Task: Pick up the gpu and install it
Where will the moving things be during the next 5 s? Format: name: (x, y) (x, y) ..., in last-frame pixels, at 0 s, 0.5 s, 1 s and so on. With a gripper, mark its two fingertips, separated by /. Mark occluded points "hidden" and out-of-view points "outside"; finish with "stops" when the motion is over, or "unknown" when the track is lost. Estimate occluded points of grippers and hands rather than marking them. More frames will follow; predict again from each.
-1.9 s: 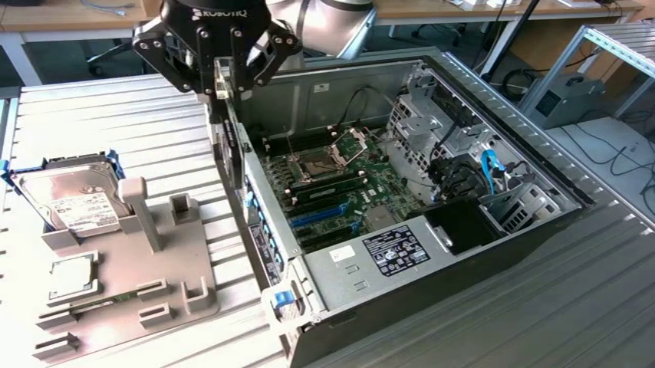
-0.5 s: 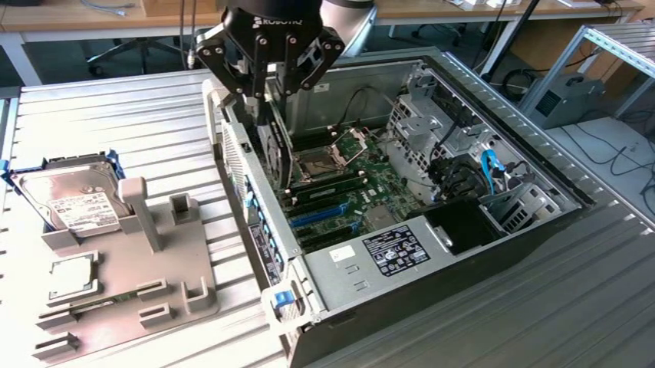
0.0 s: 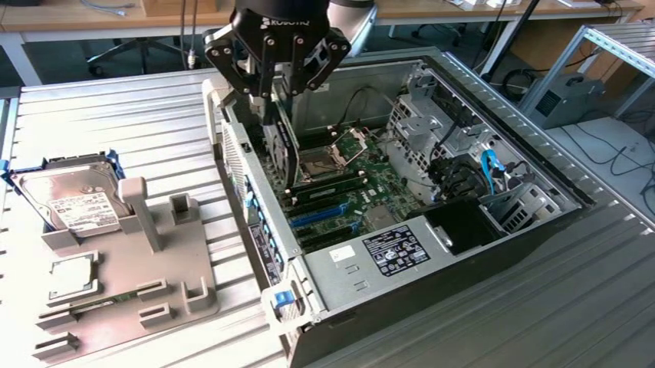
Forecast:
graphics card: (281, 137) (292, 137) (301, 137) (307, 137) (314, 138) (321, 138) (328, 139) (335, 140) (341, 140) (347, 141) (351, 142)
gripper: (344, 110)/(331, 110) (354, 110)/(341, 111) (359, 111)/(346, 112) (365, 113)/(352, 113) (372, 115)/(359, 115) (377, 117)/(365, 117) (383, 119)/(371, 119) (388, 120)/(376, 121) (393, 122)/(382, 123) (399, 125)/(388, 125) (404, 127)/(393, 128)

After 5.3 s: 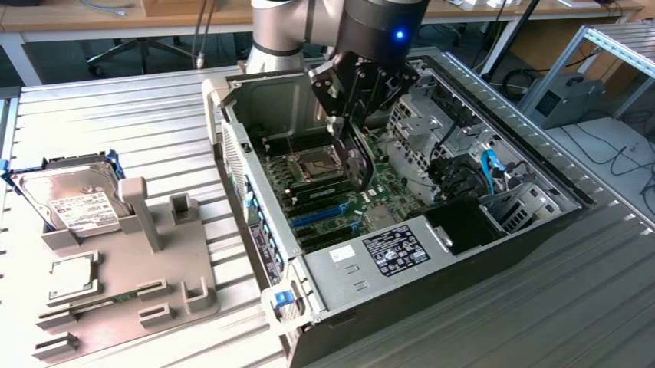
graphics card: (353, 142) (355, 144) (359, 146) (362, 146) (366, 147) (370, 147) (374, 146) (377, 144) stops
gripper: (407, 130)/(396, 131) (409, 134)/(398, 135) (413, 136)/(402, 137) (418, 139)/(408, 139) (422, 141)/(412, 141) (427, 144)/(417, 144) (433, 144)/(423, 144) stops

